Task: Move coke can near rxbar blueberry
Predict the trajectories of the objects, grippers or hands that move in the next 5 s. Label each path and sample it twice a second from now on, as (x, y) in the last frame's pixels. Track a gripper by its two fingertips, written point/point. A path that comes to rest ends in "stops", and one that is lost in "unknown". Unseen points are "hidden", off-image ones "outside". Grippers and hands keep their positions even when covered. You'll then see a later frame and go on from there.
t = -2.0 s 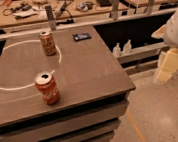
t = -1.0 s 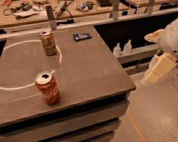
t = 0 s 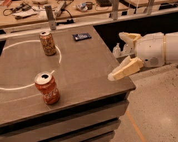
red Coca-Cola can: (48, 88) (48, 88) (48, 88) (48, 88) (48, 88) (48, 88) (48, 88) (48, 88) (48, 87) (52, 84) (64, 78)
robot gripper: (110, 78)/(120, 35) (105, 80)/(115, 37) (98, 87)/(108, 47) (84, 96)/(95, 57) (69, 103)/(79, 62) (60, 106)/(70, 64) (51, 109)/(61, 67) (47, 105)/(56, 71) (42, 101)/(51, 75) (43, 96)/(52, 75) (54, 88)/(64, 70)

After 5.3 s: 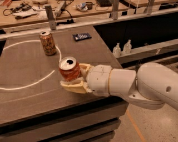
red Coca-Cola can: (71, 74) (90, 73) (103, 73) (112, 72) (117, 69) (130, 55) (134, 46) (132, 41) (128, 36) (123, 31) (116, 29)
robot gripper: (61, 83)/(72, 66) (79, 81)/(92, 66) (91, 80)/(106, 66) (99, 77)/(116, 65) (104, 73)/(122, 62) (118, 59)/(134, 49) (122, 51)/(138, 41) (121, 45)/(137, 36) (118, 40)/(132, 32) (114, 35)/(127, 28) (108, 32)/(120, 26)

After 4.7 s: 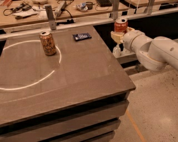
red Coca-Cola can: (120, 30) (114, 29) (108, 28) (104, 28) (99, 27) (96, 28) (96, 29) stops
robot gripper: (112, 33)/(125, 27) (106, 31)/(117, 26) (101, 30)/(112, 26) (97, 29)/(107, 25) (92, 29)/(102, 25) (90, 30)/(100, 26) (89, 31)/(99, 27) (87, 33)/(102, 27) (83, 39)/(107, 28) (90, 43)/(114, 31) (98, 43)/(126, 30)

